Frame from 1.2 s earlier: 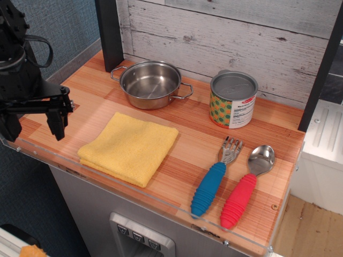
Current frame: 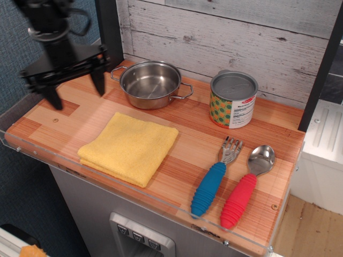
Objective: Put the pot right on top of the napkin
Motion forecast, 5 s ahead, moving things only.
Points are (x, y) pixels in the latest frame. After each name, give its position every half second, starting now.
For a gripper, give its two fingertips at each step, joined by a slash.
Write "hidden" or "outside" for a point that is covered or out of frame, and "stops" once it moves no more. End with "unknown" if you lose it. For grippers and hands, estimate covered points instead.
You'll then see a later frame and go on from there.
small steel pot: (151, 85) (151, 85) (151, 85) (154, 84) (156, 84) (151, 77) (142, 87) (138, 110) (134, 126) (133, 132) (131, 135)
black robot gripper: (59, 109)/(102, 96) (99, 95)/(133, 78) (117, 101)/(148, 87) (124, 102)/(142, 93) (130, 103)/(138, 97) (122, 96)/(131, 90) (108, 105)/(117, 100) (102, 129)/(112, 124) (98, 145)/(108, 140) (96, 151)/(108, 145) (89, 148)/(109, 140)

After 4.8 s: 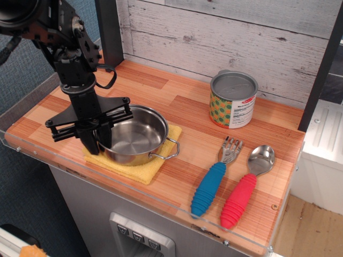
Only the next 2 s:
black robot gripper: (95, 154)/(107, 148) (80, 139)/(112, 128) (78, 114)/(123, 99) (98, 84)/(144, 77) (118, 71)/(164, 69)

